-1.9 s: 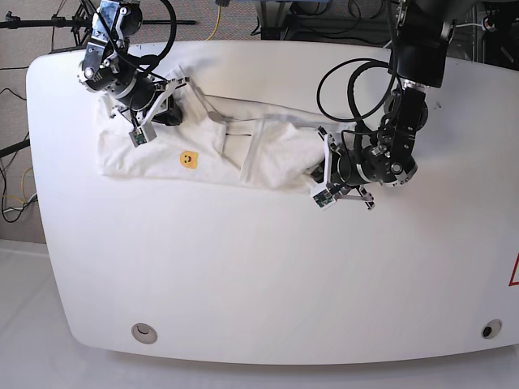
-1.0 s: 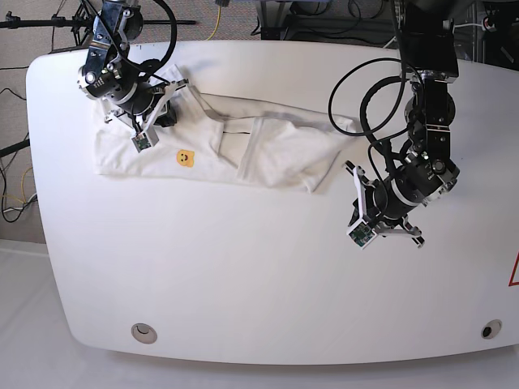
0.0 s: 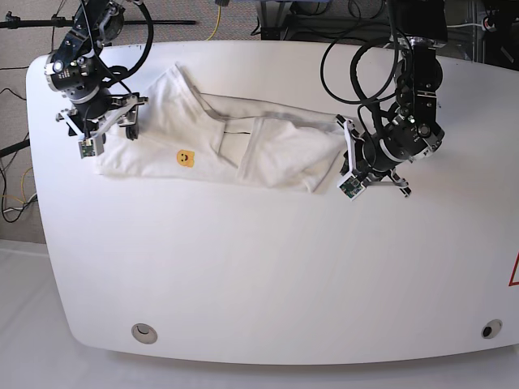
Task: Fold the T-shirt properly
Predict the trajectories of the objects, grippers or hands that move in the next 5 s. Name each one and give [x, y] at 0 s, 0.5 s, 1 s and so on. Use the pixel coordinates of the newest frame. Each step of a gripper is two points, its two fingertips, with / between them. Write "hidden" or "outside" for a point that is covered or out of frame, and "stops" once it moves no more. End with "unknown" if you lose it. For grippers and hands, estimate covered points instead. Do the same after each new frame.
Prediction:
white T-shirt: [216, 141] [216, 141] [216, 141] [227, 143] [233, 144] [232, 144] [229, 144] [223, 145] [218, 146] [216, 148] [218, 151]
robot's left gripper: [344, 176]/[344, 176] [345, 168]/[345, 168] [345, 165]/[345, 165] [345, 166]/[345, 165] [345, 166]/[345, 165] [345, 165]/[345, 165] [349, 165]/[349, 165] [336, 154]/[336, 154] [321, 156]/[321, 156] stops
robot's right gripper: [135, 139]/[108, 142] [113, 134]/[87, 133] [121, 129]/[97, 127] [144, 132]/[120, 132] [145, 133]/[130, 133] [141, 135]/[138, 135] [132, 137]/[129, 137] [132, 137]/[129, 137] [133, 137]/[130, 137] [117, 155]/[114, 155] [131, 161]/[128, 161]

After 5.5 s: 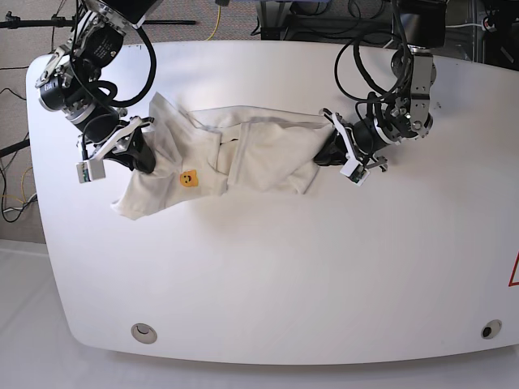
white T-shirt: [219, 154] [240, 156] [261, 159] [268, 159] [270, 154] stops
robot's left gripper: [321, 156]/[321, 156] [321, 156]/[321, 156] [321, 156]/[320, 156] [317, 154]/[317, 154] [316, 154]/[316, 154] [316, 154]/[316, 154] [329, 159]/[329, 159] [362, 169]/[362, 169] [368, 170]/[368, 170] [378, 170]/[378, 170] [389, 202]/[389, 202]
robot's right gripper: [149, 170]/[147, 171] [208, 169]/[205, 170] [266, 164]/[263, 166] [294, 156]/[292, 158] [302, 147]/[299, 149] [309, 143]/[292, 155] [303, 143]/[286, 155] [300, 150]/[283, 163] [313, 154]/[296, 170] [288, 161]/[271, 177] [262, 167]/[245, 184]

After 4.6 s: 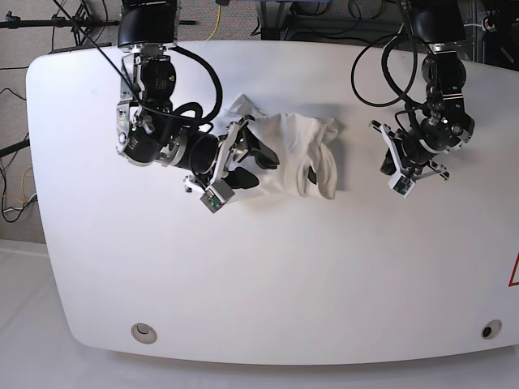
robot's left gripper: [383, 171]/[383, 171] [388, 202]/[388, 202] [351, 209]/[351, 209] [305, 185]/[305, 185] [301, 163]/[301, 163] [323, 155]/[323, 155] [355, 159]/[355, 159] [347, 170]/[347, 170] [335, 209]/[335, 209] [297, 181]/[297, 181] [295, 153]/[295, 153]
robot's right gripper: [279, 164]/[262, 180] [262, 165]/[245, 182] [265, 157]/[248, 174] [257, 152]/[240, 168] [248, 152]/[230, 168] [239, 156]/[220, 171] [239, 157]/[221, 171] [240, 157]/[221, 172] [240, 157]/[221, 171] [238, 171]/[219, 186] [236, 189]/[217, 205]

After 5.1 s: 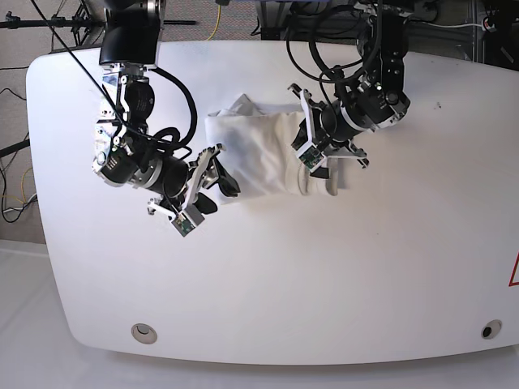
white T-shirt: [273, 154] [273, 154] [273, 154] [273, 154] [273, 154] [273, 154] [273, 152] [271, 151] [267, 152] [263, 154] [259, 153]
robot's left gripper: [297, 149]/[297, 149] [322, 148]/[322, 148] [326, 149]/[326, 149] [288, 140]/[288, 140] [286, 120]/[286, 120] [292, 116]/[292, 116] [300, 124]/[300, 124] [300, 133]/[300, 133] [293, 133]/[293, 133] [293, 157]/[293, 157] [283, 175]/[283, 175]
robot's right gripper: [235, 192]/[216, 207] [235, 195]/[216, 210] [235, 195]/[216, 210] [235, 210]/[216, 225] [233, 219]/[220, 227] [234, 223]/[234, 223] [232, 203]/[232, 203] [223, 189]/[223, 189] [216, 172]/[215, 173] [210, 154]/[209, 154] [212, 134]/[211, 135]

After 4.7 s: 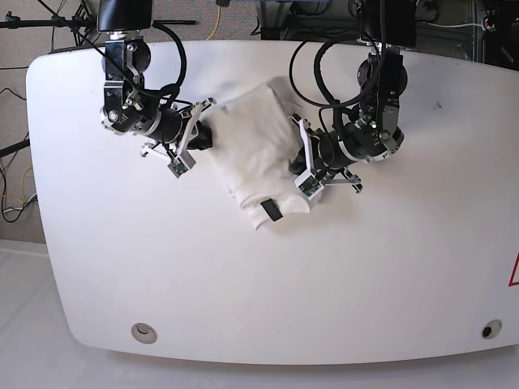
white T-shirt: [261, 154] [258, 153] [256, 152] [256, 152] [256, 152] [256, 152] [259, 161] [264, 186] [263, 208] [260, 212] [258, 215]
robot's left gripper: [293, 170]/[293, 170] [278, 173]/[278, 173] [274, 175]/[274, 174] [313, 184]/[313, 184] [356, 177]/[356, 177] [359, 171]/[359, 171] [359, 167]/[359, 167] [362, 168]/[362, 168] [363, 168]/[363, 168] [373, 169]/[373, 169] [424, 180]/[424, 180]
robot's right gripper: [210, 146]/[210, 146] [213, 126]/[212, 127] [208, 126]/[208, 127] [175, 109]/[175, 109] [191, 82]/[191, 83] [250, 80]/[249, 81] [261, 104]/[260, 105] [273, 129]/[273, 130] [276, 151]/[275, 152] [279, 163]/[279, 163] [185, 177]/[185, 178]

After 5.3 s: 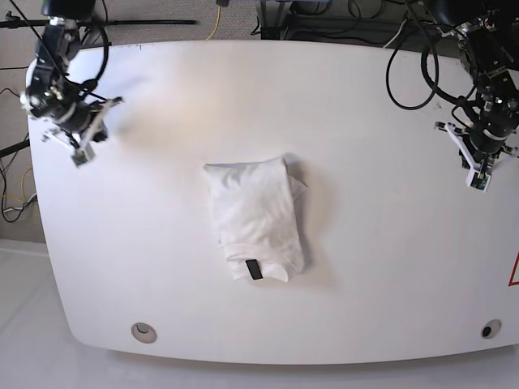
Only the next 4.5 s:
robot's left gripper: [464, 169]/[464, 169] [492, 138]/[492, 138] [502, 99]/[502, 99] [482, 40]/[482, 40] [479, 11]/[479, 11] outside outside outside outside outside
robot's right gripper: [109, 140]/[108, 141] [25, 79]/[24, 79] [10, 26]/[9, 26] outside outside outside outside outside outside outside

